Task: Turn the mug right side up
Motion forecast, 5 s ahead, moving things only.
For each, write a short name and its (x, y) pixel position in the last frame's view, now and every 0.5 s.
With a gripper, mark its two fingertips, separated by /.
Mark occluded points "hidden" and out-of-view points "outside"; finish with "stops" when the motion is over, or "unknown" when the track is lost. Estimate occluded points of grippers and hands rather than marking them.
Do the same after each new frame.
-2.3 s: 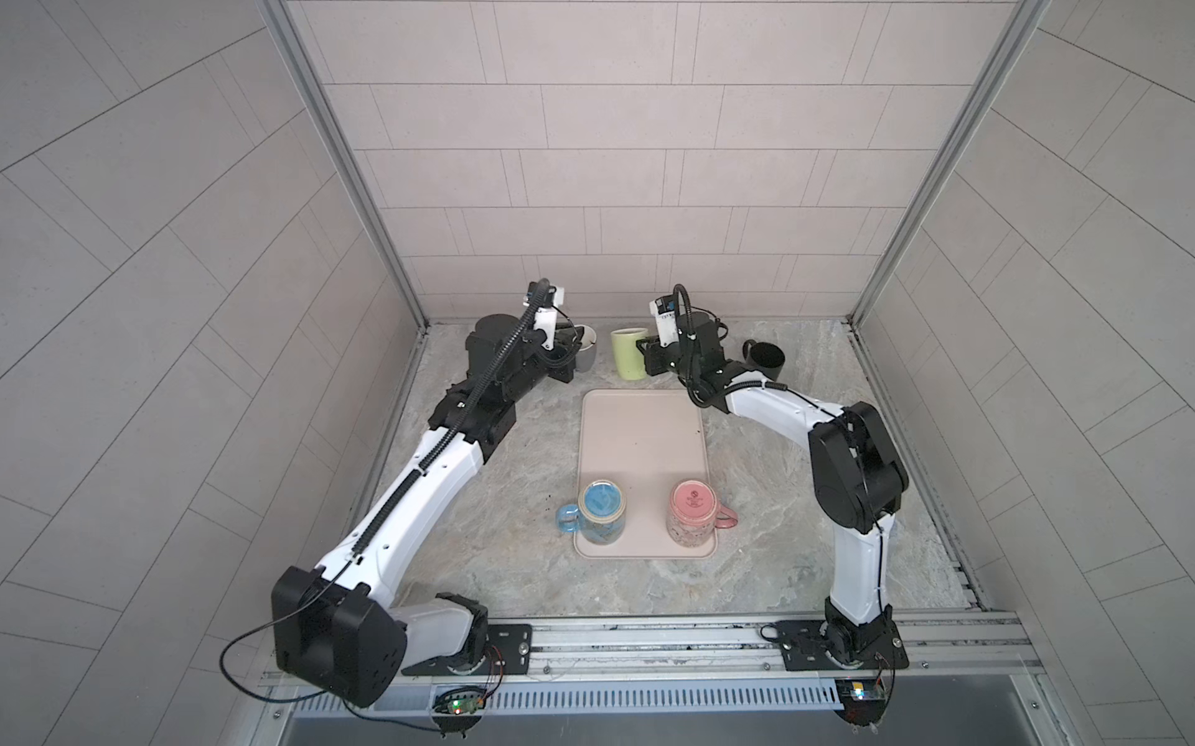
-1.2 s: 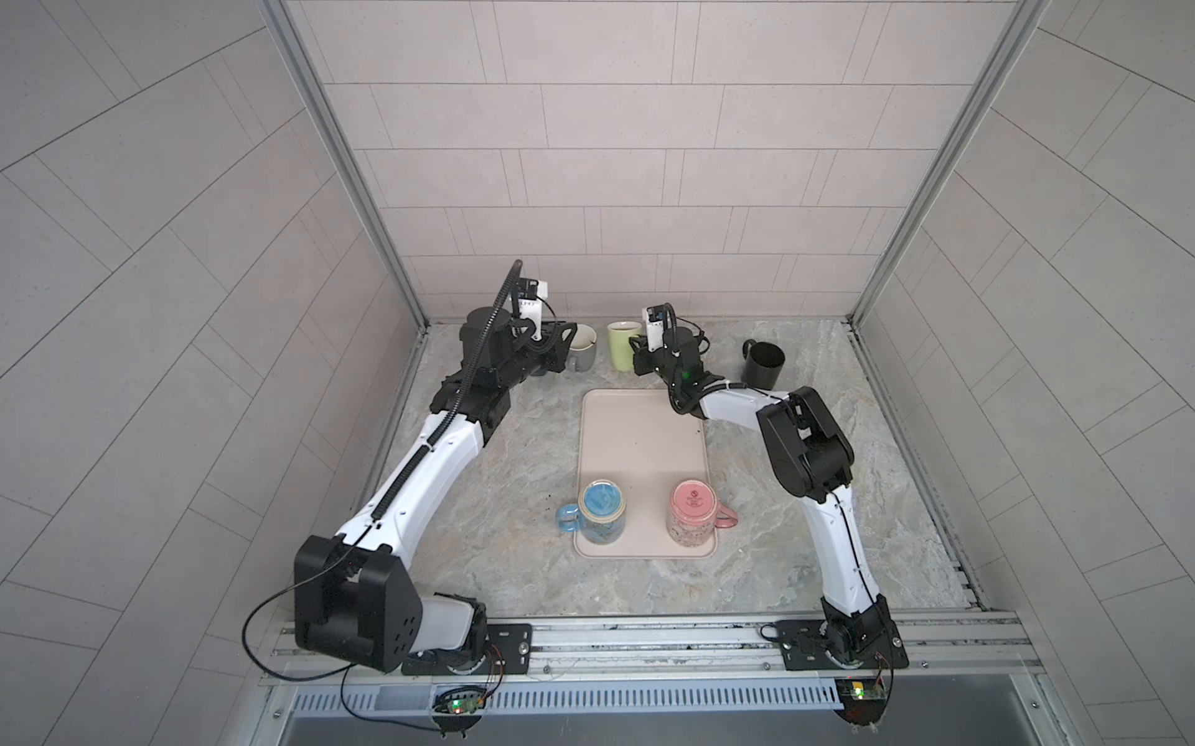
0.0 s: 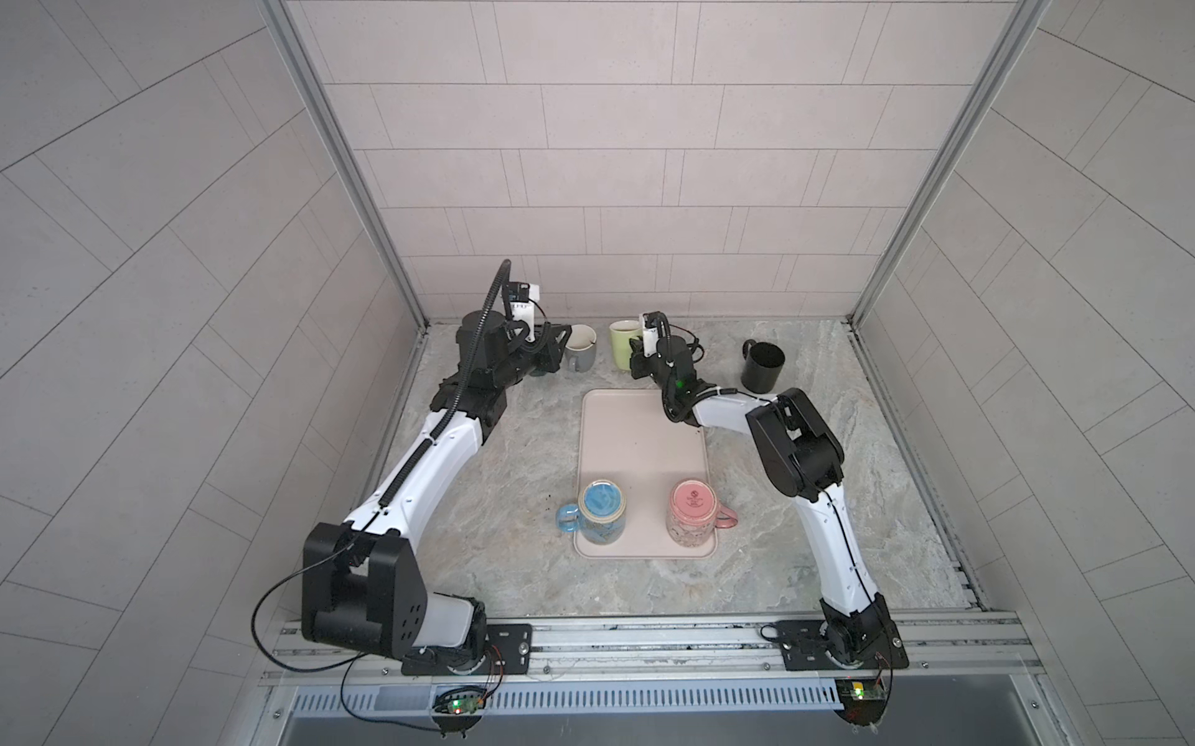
left gripper: (571, 326)/(566, 339) (573, 331)/(566, 344) (572, 334)/(565, 347) (570, 335)/(564, 348) (568, 336)/(562, 349) (562, 347)/(555, 362) (555, 354)/(549, 371) (556, 357)/(549, 373) (556, 361)/(549, 377) stops
right gripper: (629, 339)/(637, 345) (629, 342)/(638, 346) (632, 343)/(641, 348) (637, 343)/(646, 352) (643, 343)/(651, 355) (673, 359)/(686, 377) (730, 454)/(761, 475) (724, 493)/(750, 525) (717, 494)/(736, 529) (714, 491)/(728, 525) (712, 494)/(722, 521)

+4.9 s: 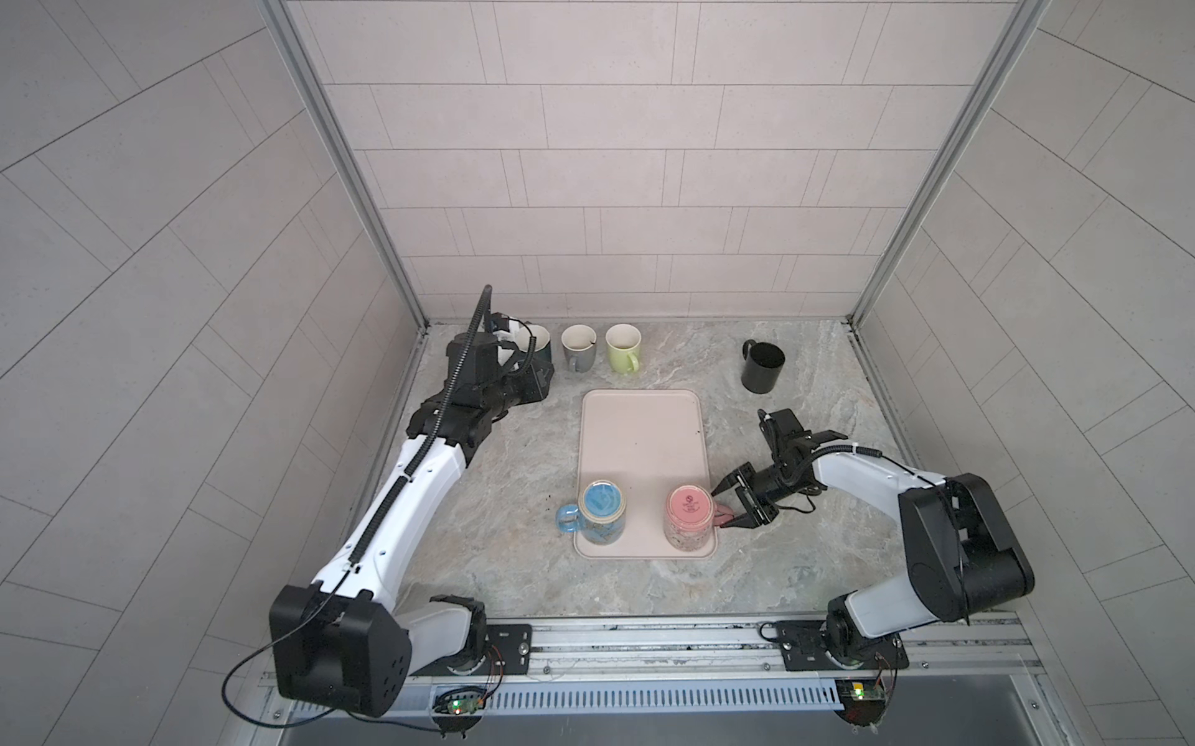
pink mug: (691, 517) (689, 524) (693, 524) (706, 490) (696, 449) (675, 414) (662, 400) (659, 401) (659, 405) (667, 409) (676, 409)
left gripper: (555, 367)/(547, 382) (551, 371)/(543, 386) (549, 371)/(541, 386) (543, 368)/(537, 383) (567, 345)/(561, 357) (610, 344)/(607, 353) (644, 360)/(641, 367) (649, 366)/(646, 374) (648, 373)/(645, 384) (651, 379)/(647, 392) (653, 382)/(649, 395)
right gripper: (711, 492)/(723, 524) (713, 498)/(721, 513) (710, 494)/(717, 505) (693, 453)/(704, 464) (665, 427)/(677, 437) (642, 409)/(653, 418) (631, 400)/(640, 410) (626, 401)/(636, 410) (623, 405)/(634, 413) stops

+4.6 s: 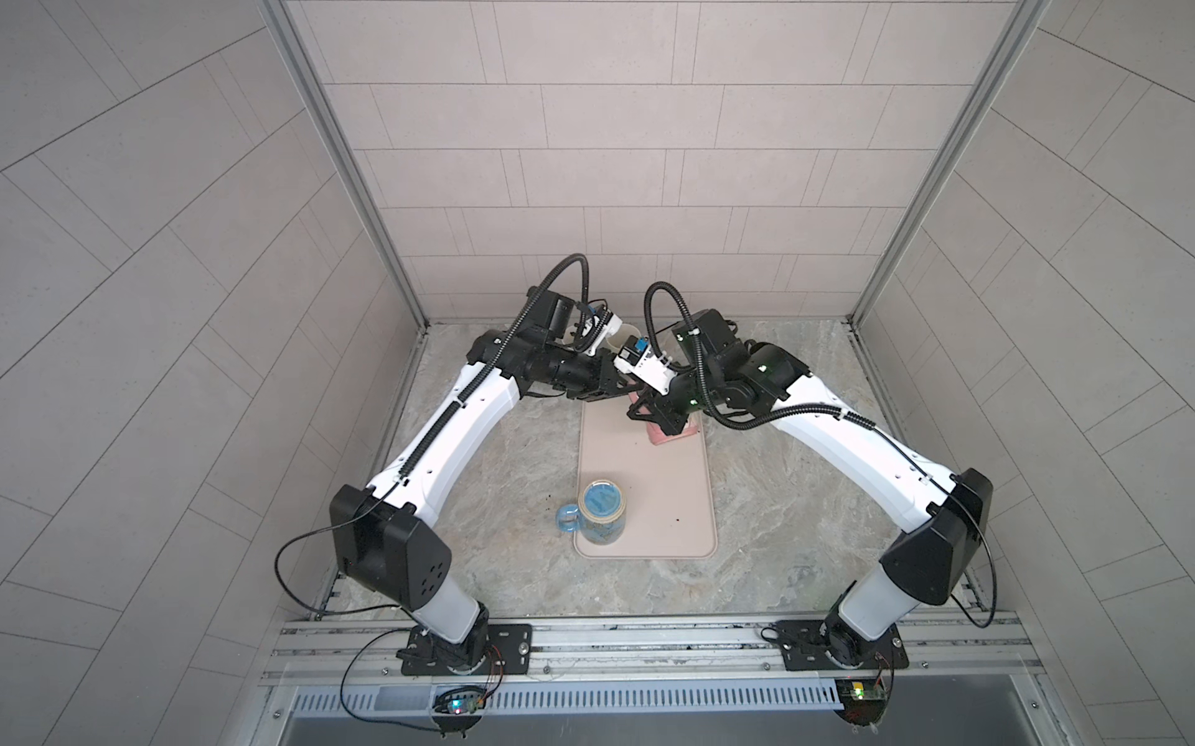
left gripper: (652, 380)/(648, 394) (654, 382)/(650, 395) (654, 382)/(650, 395) (653, 381)/(649, 394) (648, 378)/(645, 392) (645, 377)/(641, 392) (644, 377)/(640, 392) (640, 372)/(637, 389) (635, 367)/(633, 385) (630, 359)/(629, 378) (626, 347)/(626, 368)

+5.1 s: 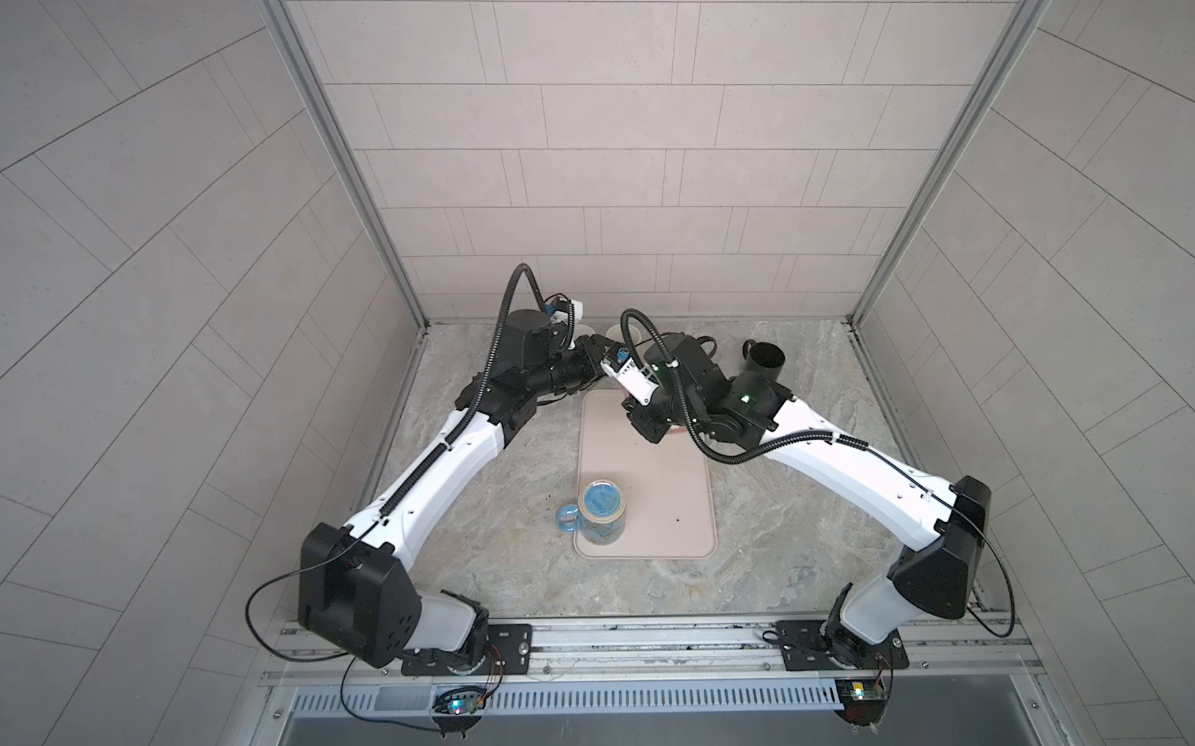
pink mug: (663, 401) (663, 401) (660, 398) (655, 391) (652, 387) (656, 391) (658, 397) (660, 397) (661, 395) (671, 384) (685, 367)
left gripper: (625, 345)/(625, 366) (625, 345)/(625, 366) (623, 350)/(623, 369) (620, 345)/(621, 366) (620, 350)/(621, 369) (626, 362)/(626, 376) (630, 371)/(630, 382) (632, 370)/(632, 380) (640, 368)/(638, 377) (657, 356)/(655, 365) (678, 341)/(674, 349)
right gripper: (624, 401)/(631, 420) (624, 401)/(631, 420) (617, 396)/(627, 416) (614, 393)/(625, 413) (612, 389)/(625, 410) (611, 389)/(626, 410) (614, 397)/(629, 416) (617, 397)/(632, 415) (626, 390)/(644, 410) (655, 384)/(673, 404) (689, 379)/(708, 397)

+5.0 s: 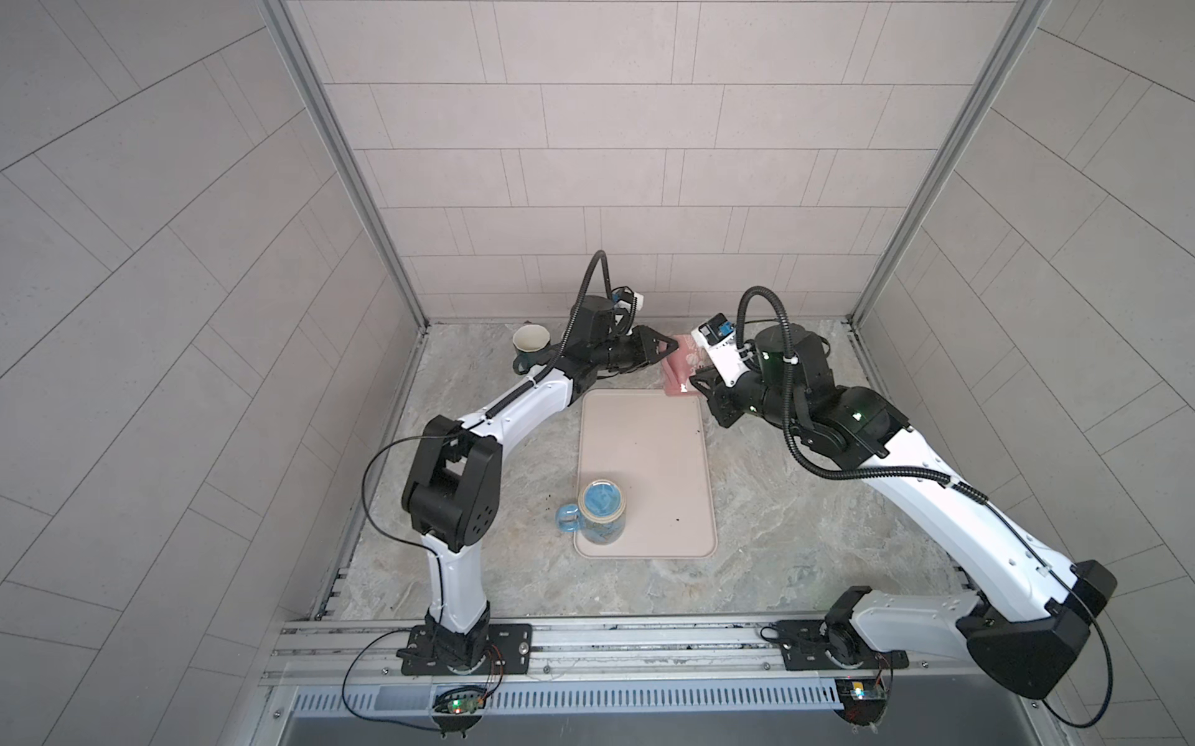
pink mug: (685, 367) (700, 364) (689, 352) (681, 348) stops
left gripper: (678, 341)/(674, 349) (698, 347)/(695, 354) (691, 342)/(687, 349) (686, 345)/(681, 352) (683, 347)/(678, 352) (682, 347)/(677, 352) (677, 345)/(672, 351) (670, 345)/(672, 352) (664, 351)/(670, 358) stops
right gripper: (689, 379)/(708, 397) (706, 375)/(723, 395) (709, 372)/(724, 392) (710, 369)/(724, 390) (710, 370)/(724, 390) (710, 373)/(725, 392) (710, 373)/(727, 394) (712, 373)/(729, 395) (713, 376)/(730, 397) stops

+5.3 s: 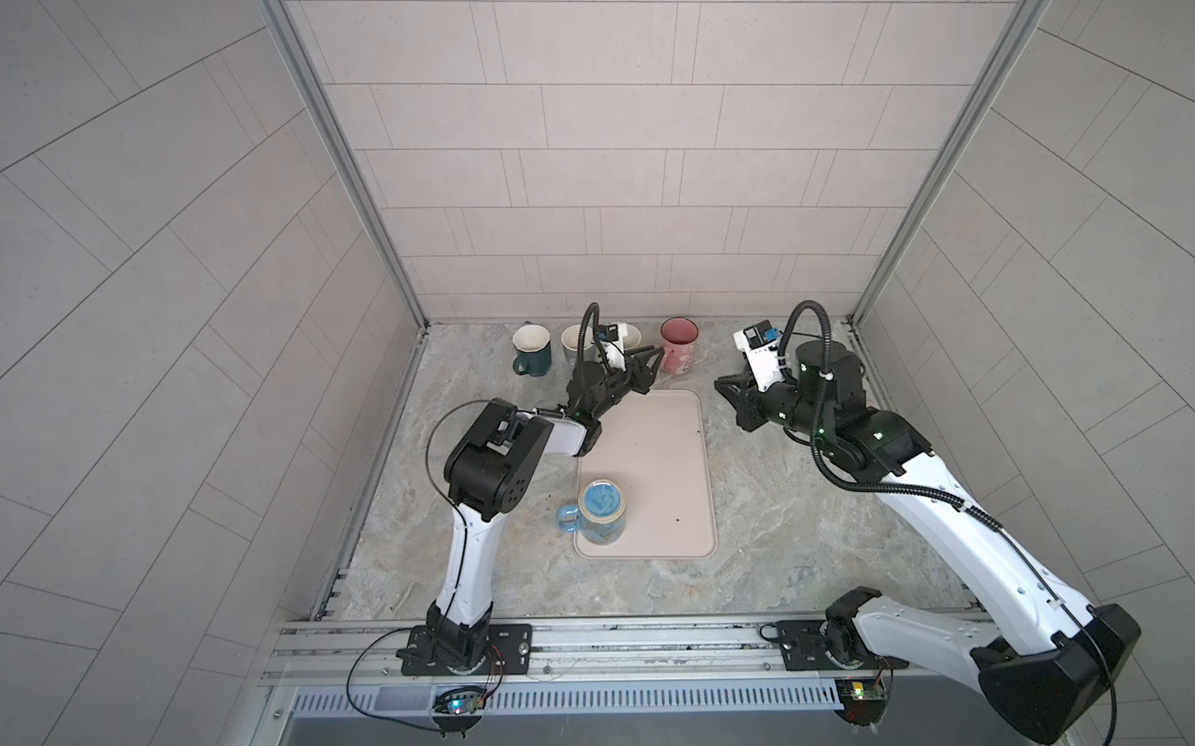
blue and beige mug: (597, 513) (597, 513) (597, 513) (597, 513) (597, 513) (598, 513) (601, 511) (603, 509) (603, 508) (606, 518) (614, 463)
left gripper: (655, 345)/(663, 352) (624, 314)/(626, 328) (575, 368)/(566, 386) (551, 449)/(536, 469) (560, 486)/(549, 509) (563, 492)/(554, 519) (573, 492)/(563, 520) (581, 492)/(570, 518) (583, 493)/(575, 516) (586, 495)/(580, 509) (597, 440)/(589, 454)
right gripper: (713, 382)/(734, 405) (697, 389)/(717, 409) (682, 394)/(702, 411) (674, 399)/(693, 414) (670, 406)/(689, 419) (668, 412)/(687, 425) stops

